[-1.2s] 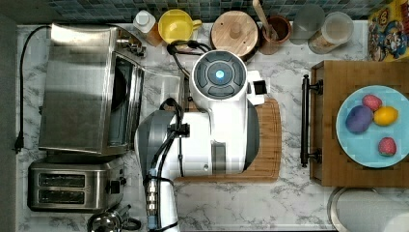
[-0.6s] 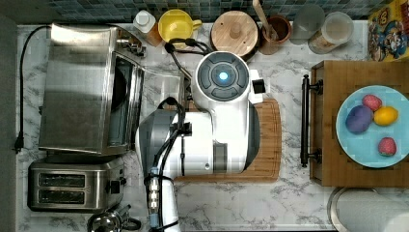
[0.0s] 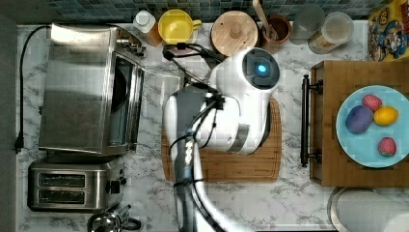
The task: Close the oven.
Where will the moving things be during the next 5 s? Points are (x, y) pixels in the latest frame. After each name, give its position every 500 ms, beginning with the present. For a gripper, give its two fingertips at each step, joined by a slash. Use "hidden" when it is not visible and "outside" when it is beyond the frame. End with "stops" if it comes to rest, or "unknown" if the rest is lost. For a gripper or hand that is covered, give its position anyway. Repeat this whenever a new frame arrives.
gripper: (206, 99)/(200, 96) (217, 112)/(213, 110) (218, 108)/(214, 107) (211, 110)/(207, 109) (205, 110)/(202, 109) (200, 112)/(197, 111) (194, 114)/(191, 114) (190, 120)/(187, 120) (190, 117)/(186, 116) (188, 116)/(184, 115) (179, 114)/(174, 114)

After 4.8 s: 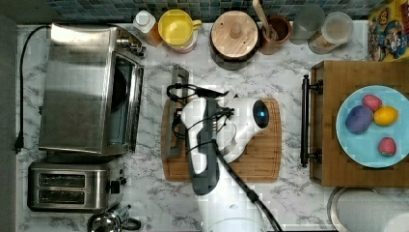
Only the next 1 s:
glass oven door with metal handle: (161, 111) (155, 109) (148, 108)
gripper: (183, 115)/(179, 115) (169, 112)/(164, 111) (160, 107)/(154, 107)

